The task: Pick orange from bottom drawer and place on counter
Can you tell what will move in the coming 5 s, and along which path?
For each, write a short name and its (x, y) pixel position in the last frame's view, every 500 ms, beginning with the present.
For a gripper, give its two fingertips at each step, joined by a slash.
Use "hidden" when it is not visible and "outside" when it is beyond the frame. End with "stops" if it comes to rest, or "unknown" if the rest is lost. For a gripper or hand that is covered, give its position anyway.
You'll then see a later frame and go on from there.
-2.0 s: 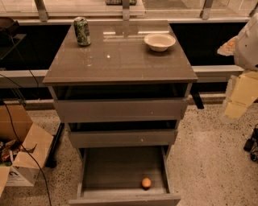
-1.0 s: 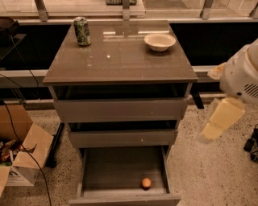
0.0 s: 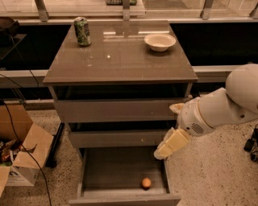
white robot gripper with yellow fingers: (157, 156)/(171, 107) (151, 159)/(166, 110) (143, 164)/(156, 118) (136, 169)/(147, 128) (133, 172)/(144, 133) (130, 175)/(140, 138) (125, 179)/(137, 146) (123, 186)/(137, 157) (125, 190)/(140, 165) (131, 192)/(144, 169) (137, 192)/(150, 171)

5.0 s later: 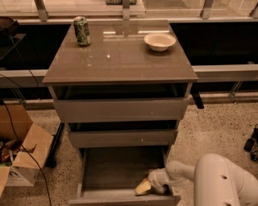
orange: (146, 183) (146, 183) (146, 183) (141, 186) (138, 184) (142, 169) (148, 148) (150, 115) (150, 75) (151, 65) (152, 56)
white robot gripper with yellow fingers: (137, 192)/(150, 171) (138, 191)/(151, 172) (140, 189)/(148, 178) (139, 189)/(143, 181) (136, 188)/(141, 179) (140, 173)/(145, 163) (146, 152)/(150, 141) (148, 121)/(151, 106) (148, 82)/(151, 64) (149, 72)/(152, 54) (149, 64)/(153, 45)

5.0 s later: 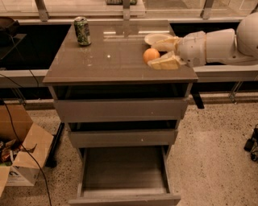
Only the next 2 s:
orange: (152, 56) (149, 53) (146, 58) stops
white robot gripper with yellow fingers: (149, 64)/(153, 45) (146, 59)/(149, 43) (144, 63)/(148, 50) stops

